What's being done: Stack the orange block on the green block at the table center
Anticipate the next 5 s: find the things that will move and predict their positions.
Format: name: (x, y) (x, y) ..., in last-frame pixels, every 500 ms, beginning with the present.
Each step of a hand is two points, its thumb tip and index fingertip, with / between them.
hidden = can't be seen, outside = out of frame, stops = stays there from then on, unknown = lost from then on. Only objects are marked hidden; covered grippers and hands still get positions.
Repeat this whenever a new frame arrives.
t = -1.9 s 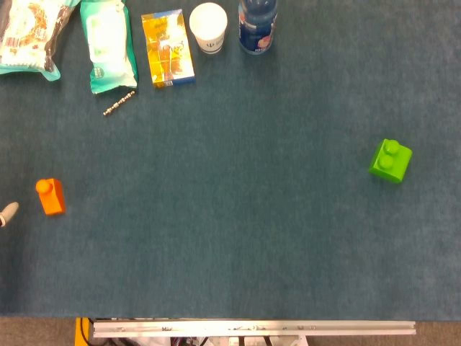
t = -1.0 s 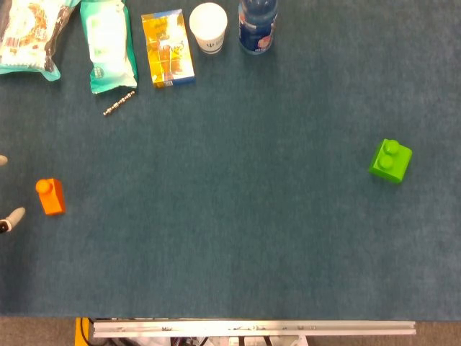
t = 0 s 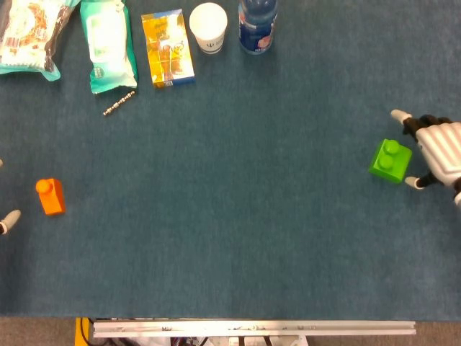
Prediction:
green toy block: (390, 161) (390, 161) (380, 162) (378, 160) (356, 153) (298, 151) (250, 157) (220, 166) (206, 168) (202, 168) (201, 169)
left robot hand: (18, 213)/(1, 163) (14, 213)/(0, 163) (11, 213)/(0, 163) (10, 213)/(0, 163) (7, 213)/(0, 163) (8, 213)/(0, 163) (10, 214)/(0, 164) (9, 216)/(0, 165) (5, 217)/(0, 167) (4, 218)/(0, 167) (16, 215)/(12, 163)
right robot hand: (408, 180)/(393, 113) (390, 187)/(371, 122) (377, 190)/(352, 129) (379, 179)/(358, 124) (356, 172)/(334, 132) (303, 168)/(273, 133) (258, 173)/(222, 143) (227, 182)/(189, 155) (212, 183)/(175, 157) (213, 183)/(168, 152) (239, 164)/(185, 120)

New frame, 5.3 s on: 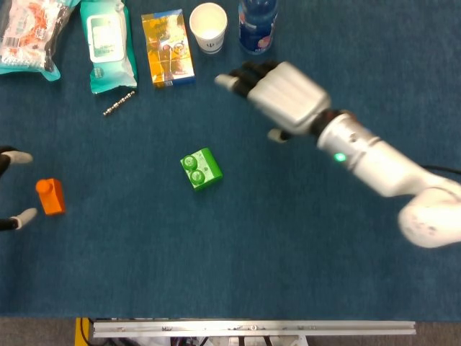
orange toy block: (50, 196) (50, 196) (50, 196) (50, 196) (50, 196) (48, 197) (44, 199) (42, 199) (38, 198) (38, 196) (53, 190)
left robot hand: (34, 211)/(30, 159) (53, 208)/(68, 158) (45, 200)/(64, 164) (43, 204)/(65, 173) (42, 207)/(62, 177) (35, 211)/(53, 181) (30, 212)/(45, 185) (35, 208)/(42, 187) (33, 207)/(37, 187) (35, 205)/(35, 185) (49, 199)/(50, 178)
right robot hand: (270, 134)/(218, 79) (344, 116)/(302, 48) (372, 118)/(337, 46) (382, 118)/(352, 43) (385, 119)/(355, 44) (384, 121)/(354, 45) (385, 120)/(356, 44) (389, 118)/(362, 41) (391, 117)/(364, 39) (394, 115)/(367, 37) (397, 112)/(372, 32)

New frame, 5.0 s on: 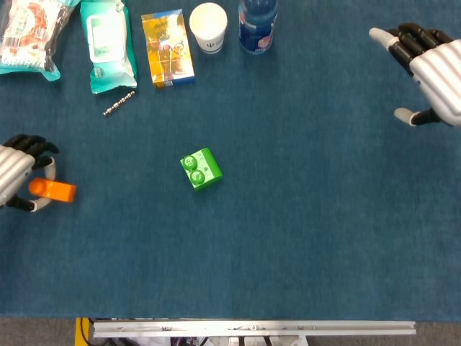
orange toy block: (53, 190) (100, 180) (150, 170) (185, 169) (194, 168) (195, 173) (198, 173) (204, 171) (203, 172) (199, 172) (198, 169)
left robot hand: (49, 199)/(50, 178) (93, 190)/(100, 168) (142, 178)/(151, 158) (177, 176)/(189, 157) (186, 174)/(198, 156) (187, 177)/(201, 160) (189, 177)/(205, 161) (194, 174)/(209, 159) (193, 174)/(209, 160) (188, 175)/(205, 160) (188, 173)/(204, 158)
right robot hand: (397, 112)/(372, 32) (414, 113)/(393, 31) (437, 111)/(422, 26) (455, 109)/(447, 23) (460, 110)/(457, 24) outside outside outside outside outside outside

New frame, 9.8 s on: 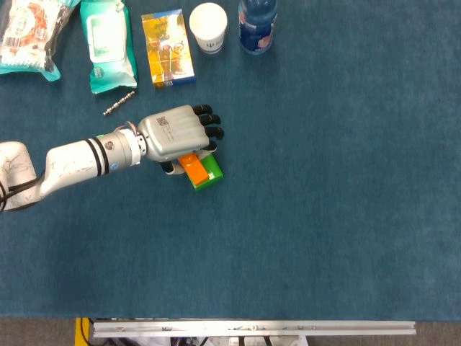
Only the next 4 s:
left robot hand: (184, 170)/(200, 156) (184, 172)/(200, 158) (184, 172)/(200, 158) (184, 173)/(200, 158) (183, 171)/(198, 156) (176, 158)/(223, 117) (113, 123)/(129, 71) outside outside

